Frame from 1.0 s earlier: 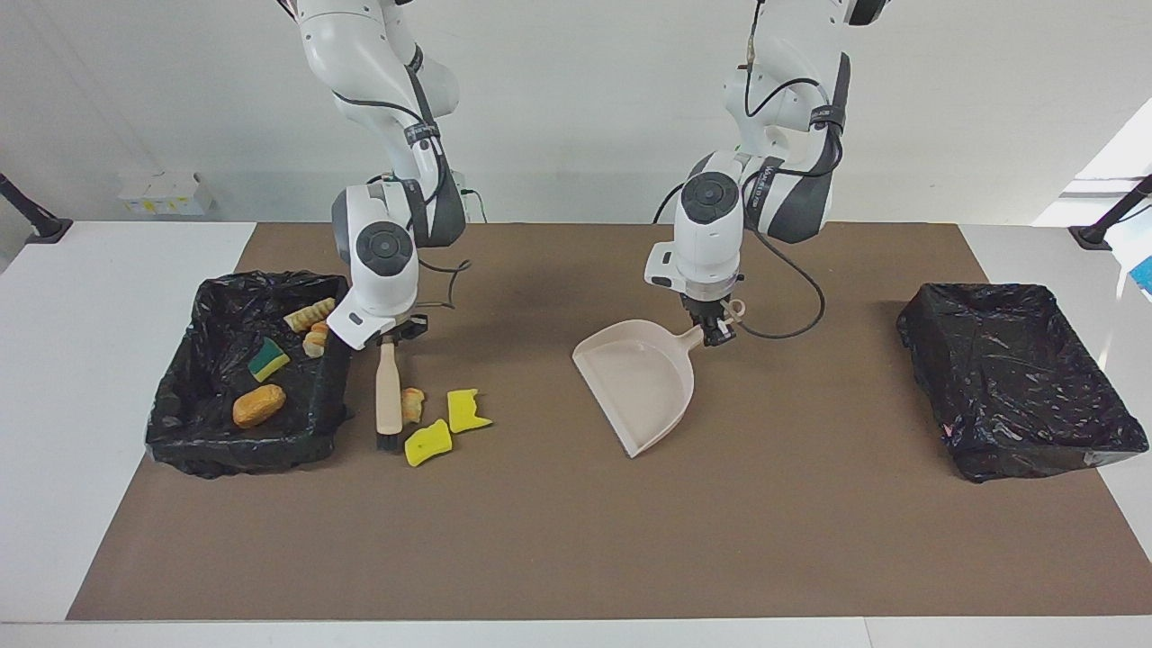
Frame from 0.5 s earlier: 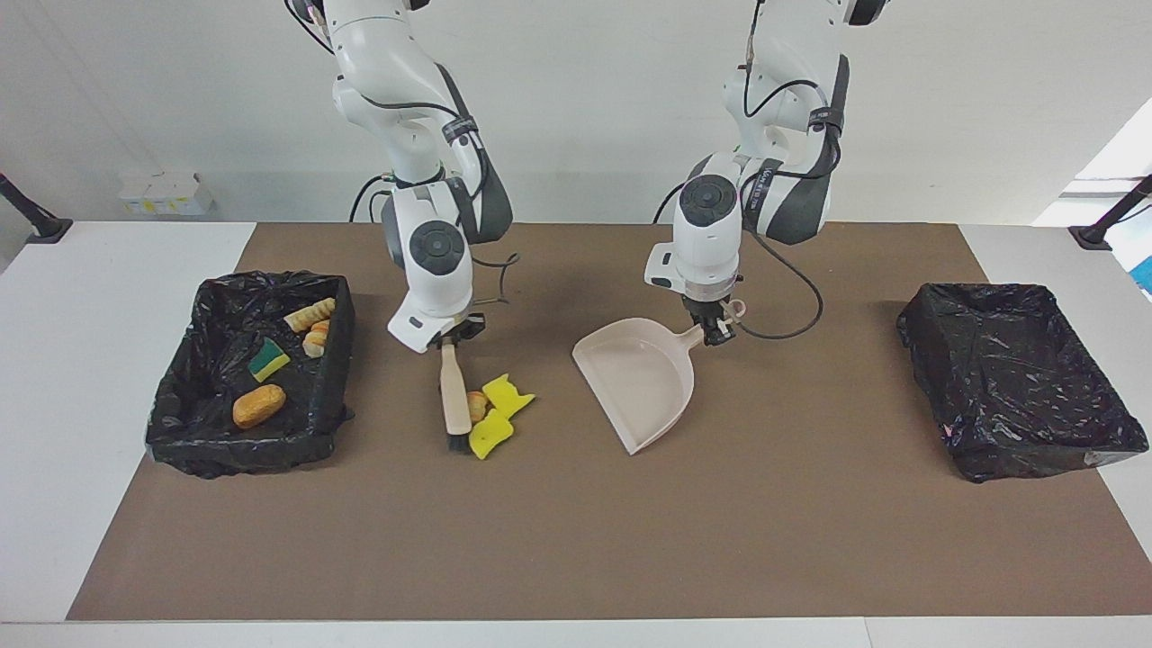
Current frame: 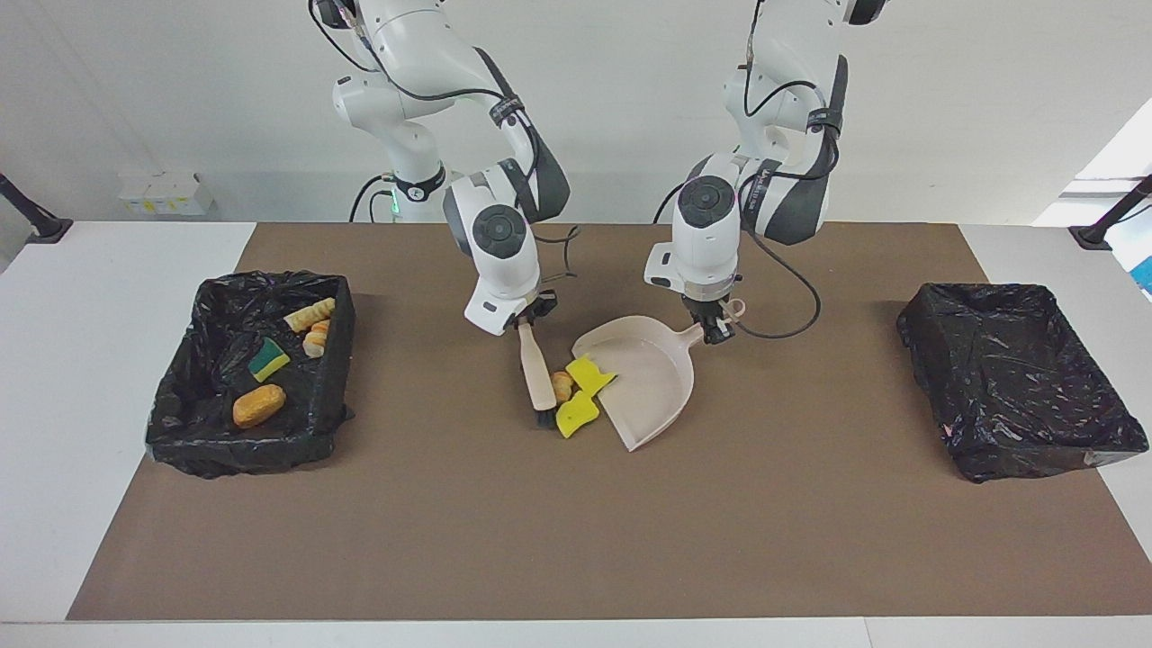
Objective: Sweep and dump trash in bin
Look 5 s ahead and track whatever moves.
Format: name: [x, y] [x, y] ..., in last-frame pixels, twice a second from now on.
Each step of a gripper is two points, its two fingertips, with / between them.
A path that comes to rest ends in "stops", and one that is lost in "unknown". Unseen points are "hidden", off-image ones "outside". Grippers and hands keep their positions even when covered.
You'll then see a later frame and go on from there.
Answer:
wooden-handled brush: [535, 369] [586, 336] [580, 305] [561, 283] [590, 269] [621, 260] [632, 253] stops
beige dustpan: [641, 373] [641, 372] [643, 367] [684, 349] [834, 300] [970, 286] [1046, 316] [1087, 342] [1113, 339] [1130, 329] [1125, 323]
small croissant piece: [560, 385] [613, 358] [624, 344] [665, 327] [803, 276] [927, 261] [995, 290] [1030, 320] [1013, 316] [983, 306] [979, 306]
yellow sponge piece: [576, 416] [629, 385] [624, 371] [656, 353] [797, 299] [927, 283] [999, 316] [1033, 350] [1043, 357] stops
notched yellow sponge piece: [589, 376] [642, 349] [656, 344] [700, 331] [847, 286] [979, 269] [1054, 297] [1095, 325] [1103, 331] [1093, 335] [1067, 346]
robot's left gripper: [700, 329]/[709, 341] [701, 329]/[710, 342] [702, 331]/[710, 345] [759, 315]/[767, 329] [911, 262]/[922, 277] [1068, 236]/[1086, 249] [1144, 267]/outside outside outside outside outside
robot's right gripper: [515, 326]/[527, 323] [576, 295]/[588, 292] [558, 258]/[571, 255] [544, 236]/[557, 233] [573, 221]/[586, 221] [608, 221]/[619, 221] [612, 218]/[637, 216] [595, 212]/[637, 209] [540, 231]/[587, 217] [468, 260]/[521, 240] [370, 263]/[432, 250]

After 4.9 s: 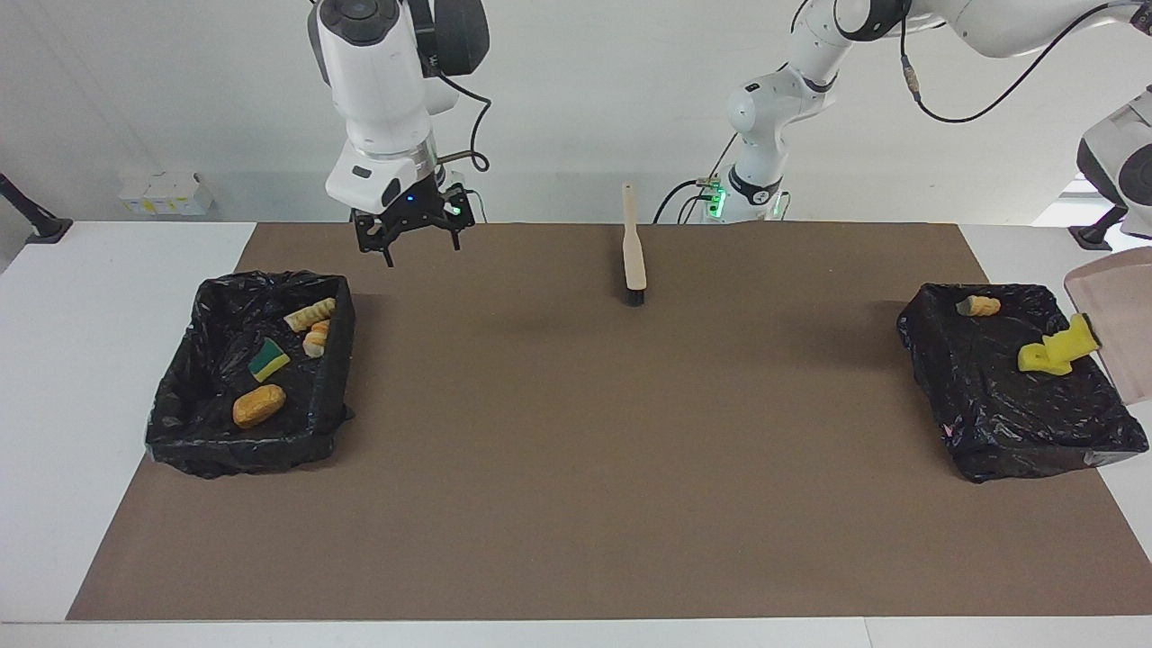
beige dustpan: [1130, 320] [1109, 331] [1044, 367] [907, 393] [784, 421] [702, 438] [662, 444] stops
notched yellow sponge piece: [1073, 340] [1048, 364] hidden [1049, 400] stops
robot's left gripper: outside outside [1146, 294]/outside [963, 320]/[983, 333] [805, 336]/[825, 344] [690, 361]/[708, 363] [642, 374]/[659, 374] [632, 377]/[668, 375] [713, 346]/[769, 341] [813, 251]/[876, 253] [852, 197]/[916, 202]
robot's right gripper: [390, 262]/[451, 247] [304, 262]/[370, 256] [231, 256]/[296, 257] [224, 251]/[287, 255] [235, 250]/[299, 252] stops

